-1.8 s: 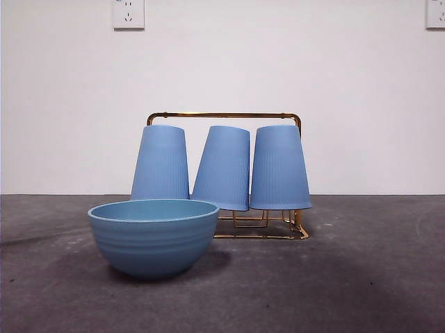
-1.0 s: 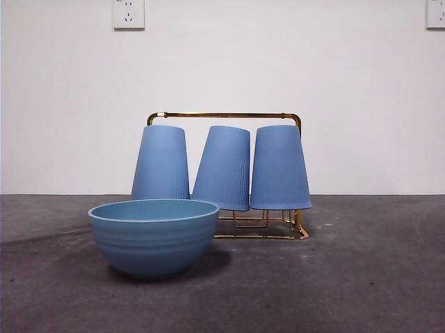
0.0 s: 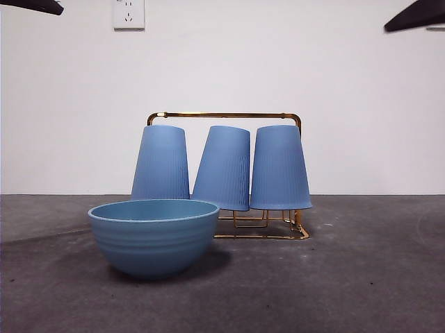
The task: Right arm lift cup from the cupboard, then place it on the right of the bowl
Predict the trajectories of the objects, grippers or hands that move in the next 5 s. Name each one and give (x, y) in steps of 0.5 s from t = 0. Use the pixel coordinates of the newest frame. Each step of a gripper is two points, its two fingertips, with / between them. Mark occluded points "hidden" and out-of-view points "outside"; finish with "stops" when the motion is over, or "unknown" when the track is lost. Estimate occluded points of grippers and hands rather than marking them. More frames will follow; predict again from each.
blue ribbed cup: (280, 169) (280, 169) (280, 169) (280, 167) (285, 129) (299, 91) (317, 91) (314, 92) (303, 94) (287, 102) (274, 108)
left gripper: (94, 0)/(63, 10) (86, 0)/(53, 15) (86, 0)/(52, 16) (86, 0)/(52, 15) (92, 0)/(57, 16) (121, 0)/(84, 46) (173, 1)/(134, 98) (211, 46)/(178, 142) (248, 53)/(225, 151) (250, 67)/(227, 134) (250, 78)/(231, 115)
right gripper: (349, 0)/(385, 29) (292, 79)/(334, 98) (266, 119)/(305, 131) (260, 137)/(295, 144) (267, 103)/(301, 112) (282, 58)/(319, 75) (300, 51)/(341, 75) (310, 43)/(346, 86) (302, 42)/(335, 91) (287, 52)/(320, 101) (277, 60)/(308, 110)

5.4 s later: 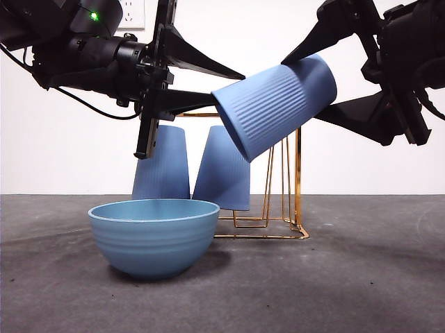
blue ribbed cup: (274, 106) (276, 119) (264, 135) (271, 131) (268, 128) (248, 170) (270, 204) (271, 207) (271, 212) stops
left gripper: (245, 78)/(235, 98) (249, 82)/(240, 94) (243, 94)/(236, 102) (255, 87)/(250, 93) (270, 82)/(266, 85) (277, 126)/(271, 125) (302, 169)/(297, 166) (312, 180)/(290, 173) (314, 146)/(260, 139) (222, 57)/(154, 64) outside
right gripper: (281, 63)/(310, 114) (268, 81)/(315, 141) (286, 72)/(339, 131) (332, 36)/(392, 94) (361, 10)/(430, 64) outside outside outside outside outside outside

